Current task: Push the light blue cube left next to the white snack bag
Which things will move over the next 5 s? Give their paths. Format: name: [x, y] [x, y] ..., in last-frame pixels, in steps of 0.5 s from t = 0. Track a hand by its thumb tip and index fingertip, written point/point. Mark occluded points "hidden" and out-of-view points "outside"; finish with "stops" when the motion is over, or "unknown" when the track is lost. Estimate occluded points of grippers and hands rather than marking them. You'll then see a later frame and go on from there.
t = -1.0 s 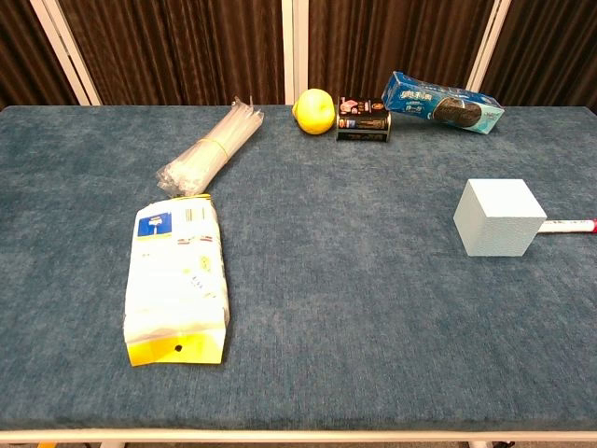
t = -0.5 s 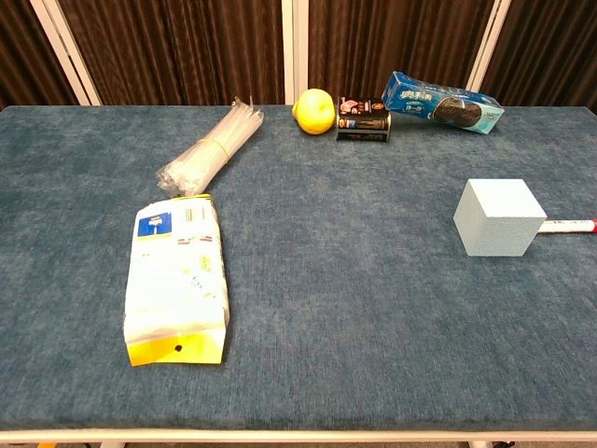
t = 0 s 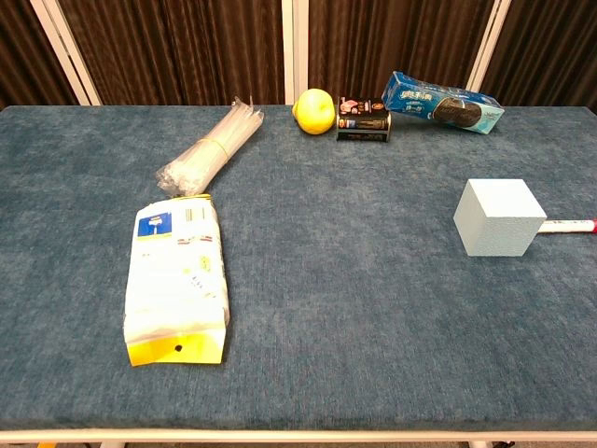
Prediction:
light blue cube: [499, 217] [499, 217] [499, 217] [499, 217] [478, 219] [416, 225] [353, 236] [326, 239] [246, 248] [242, 251] [242, 251]
white marker with red cap: [567, 226] [567, 226] [567, 226] [568, 222] [551, 212] [486, 217] [421, 223] [400, 231] [337, 240] [408, 219] [470, 232]
right robot hand: outside [589, 224]/[565, 190] [575, 237]/[563, 217] [572, 231]/[562, 217] [563, 220]/[554, 209] [499, 226]/[489, 212] [437, 230]/[426, 216] [416, 238]/[404, 224] [345, 248]/[332, 233] [422, 227]/[412, 213] [507, 233]/[461, 175]

